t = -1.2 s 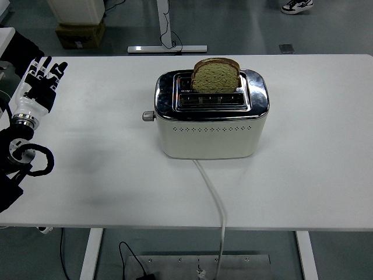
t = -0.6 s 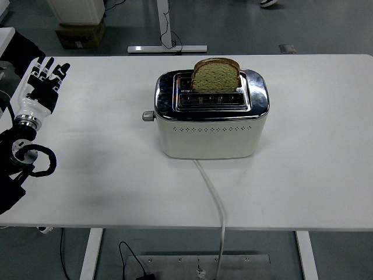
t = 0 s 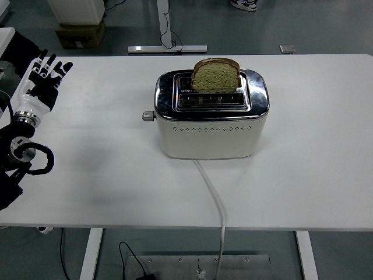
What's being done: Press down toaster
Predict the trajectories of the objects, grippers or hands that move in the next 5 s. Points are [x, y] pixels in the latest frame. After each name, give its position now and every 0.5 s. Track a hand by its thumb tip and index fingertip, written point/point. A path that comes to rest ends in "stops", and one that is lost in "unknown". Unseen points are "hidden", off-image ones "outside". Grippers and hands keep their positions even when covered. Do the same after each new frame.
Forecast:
black and white robot hand: [71, 64]/[55, 55] [83, 70]/[59, 50] [94, 84]/[72, 57] [97, 94]/[80, 57] [111, 117]/[103, 70] [113, 129]/[113, 78] [110, 138]/[116, 86] [110, 149]/[123, 94] [114, 155]/[131, 101] [119, 160]/[140, 107] [121, 163]/[142, 110]

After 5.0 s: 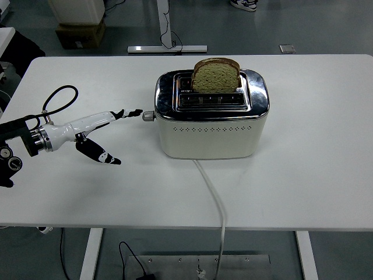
slice of bread: [216, 78] [216, 78] [216, 80] [216, 85] [216, 90] [216, 92] [216, 87] [216, 78] stops
silver toaster lever: [149, 116] [149, 116] [149, 118] [150, 122] [151, 125] [151, 128] [150, 124] [149, 116] stops
black and white robot hand: [121, 163]/[142, 110] [124, 163]/[146, 112] [125, 166]/[148, 116] [126, 171]/[150, 120] [127, 174]/[150, 124] [127, 176]/[149, 126] [126, 169]/[141, 119] [123, 146]/[127, 95] [113, 114]/[104, 66] [97, 79]/[77, 40] [80, 71]/[55, 50]

